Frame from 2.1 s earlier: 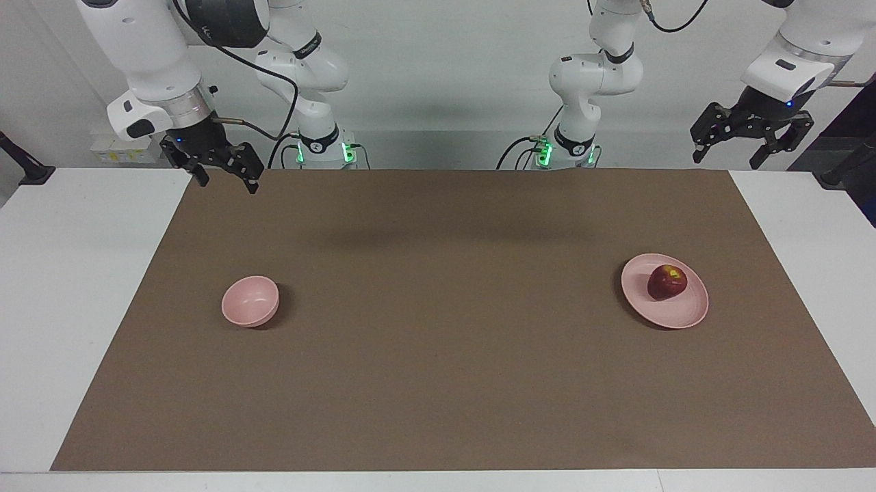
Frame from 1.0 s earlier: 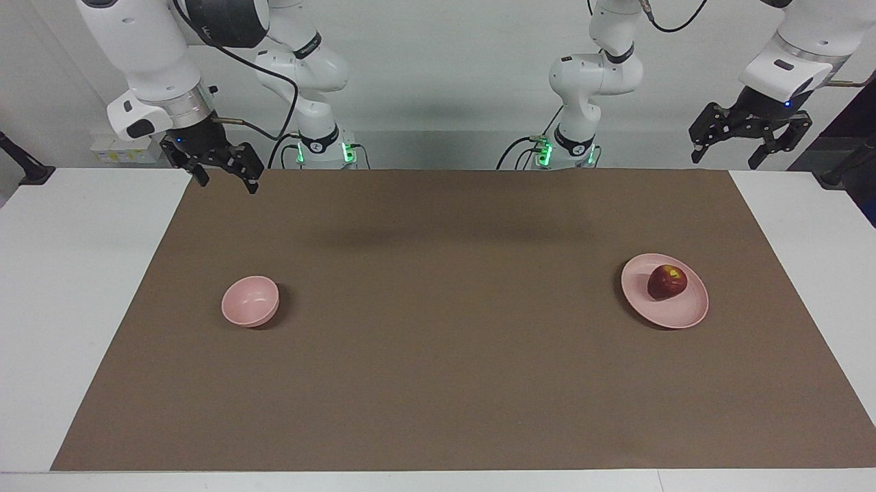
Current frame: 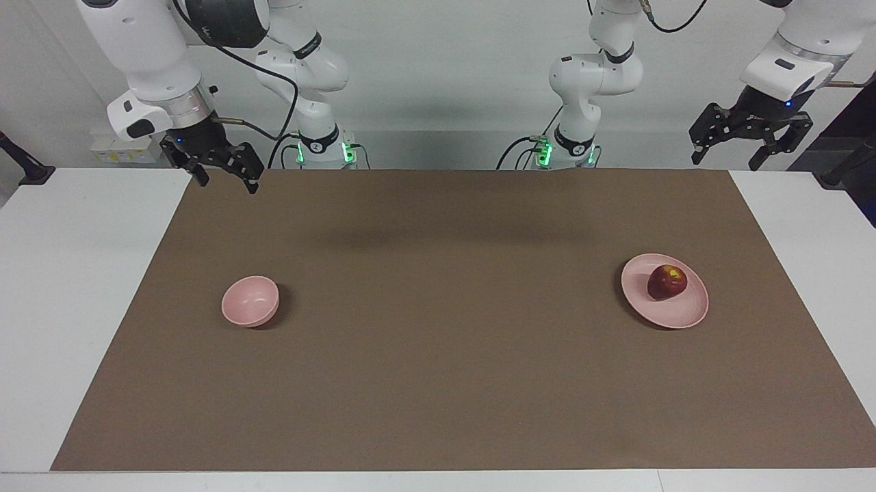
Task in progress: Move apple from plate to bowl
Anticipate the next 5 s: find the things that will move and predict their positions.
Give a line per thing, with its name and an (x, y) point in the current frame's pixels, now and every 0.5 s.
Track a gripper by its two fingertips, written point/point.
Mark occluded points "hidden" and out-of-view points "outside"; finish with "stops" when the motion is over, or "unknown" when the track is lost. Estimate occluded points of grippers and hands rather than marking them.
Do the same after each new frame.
red apple: (667, 282) (667, 282) (667, 282) (667, 282) (667, 282) (667, 283) (672, 283) (671, 271) (615, 256) (557, 245) (529, 237)
robot's left gripper: (699, 161)/(752, 166) (696, 187)/(747, 193) (688, 236)/(734, 243) (675, 271)/(717, 277) (661, 287)/(700, 293) (651, 283)/(687, 288) (656, 284)/(687, 288) (655, 267)/(687, 274) (600, 249)/(629, 262) (545, 237)/(569, 251) (519, 228)/(542, 243)
robot's right gripper: (207, 183)/(253, 189) (207, 183)/(253, 189) (207, 183)/(253, 189) (208, 181)/(253, 188) (215, 178)/(259, 186) (274, 182)/(305, 198) (333, 194)/(354, 217) (387, 205)/(399, 234) (434, 217)/(438, 249) (470, 228)/(471, 258) (491, 224)/(491, 254)

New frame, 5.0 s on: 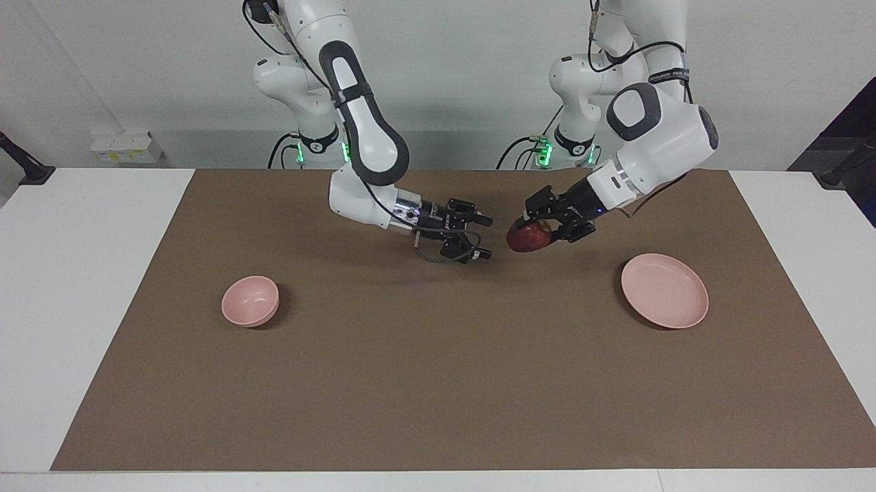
red apple: (528, 236) (515, 234) (508, 227) (504, 224) (502, 224) (500, 227) (498, 228) (498, 228) (497, 229) (489, 237) (456, 259)
robot's left gripper: (518, 227)/(542, 243) (504, 225)/(528, 240) (496, 219)/(520, 234) (492, 216)/(516, 231) (490, 216)/(514, 231) (488, 219)/(512, 233) (487, 220)/(511, 234) (487, 222)/(511, 236) (487, 221)/(511, 236) (495, 217)/(525, 234) (558, 230)/(593, 242)
robot's right gripper: (492, 224)/(491, 254) (500, 221)/(500, 250) (496, 225)/(493, 255) (498, 223)/(497, 253) (501, 218)/(499, 248) (513, 204)/(513, 225) (512, 206)/(512, 227) (507, 215)/(506, 238) (507, 216)/(506, 239) (499, 226)/(499, 248) (461, 253)/(460, 275)

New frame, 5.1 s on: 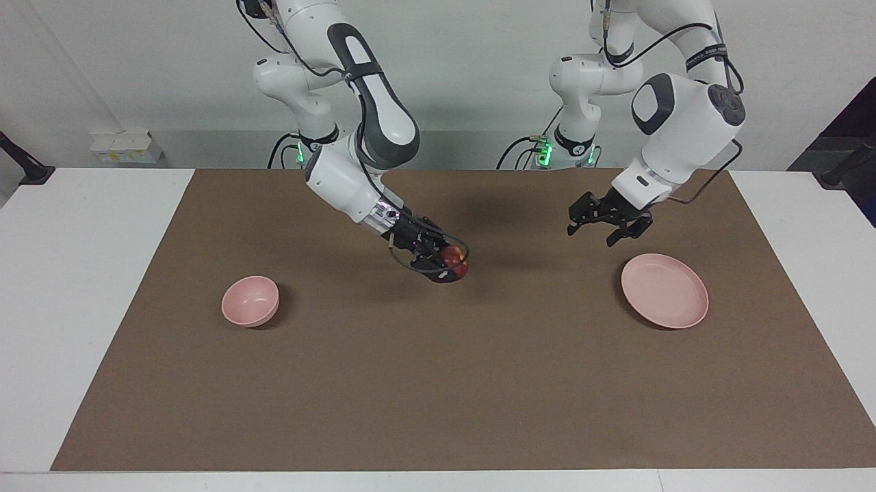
red apple: (449, 264) (384, 275) (312, 284) (250, 286) (247, 294) stops
robot's left gripper: (573, 234)/(609, 244) (646, 244)/(690, 250) (685, 201)/(737, 206) (692, 168)/(746, 173) (693, 160)/(745, 163) stops
robot's right gripper: (454, 256)/(454, 278) (389, 263)/(396, 285) (318, 275)/(330, 296) (242, 277)/(257, 295) (248, 282)/(264, 298) (240, 288)/(261, 308) (213, 267)/(250, 277) (219, 221)/(263, 227) (210, 179)/(256, 185) (206, 167)/(253, 173) (210, 168)/(256, 173)

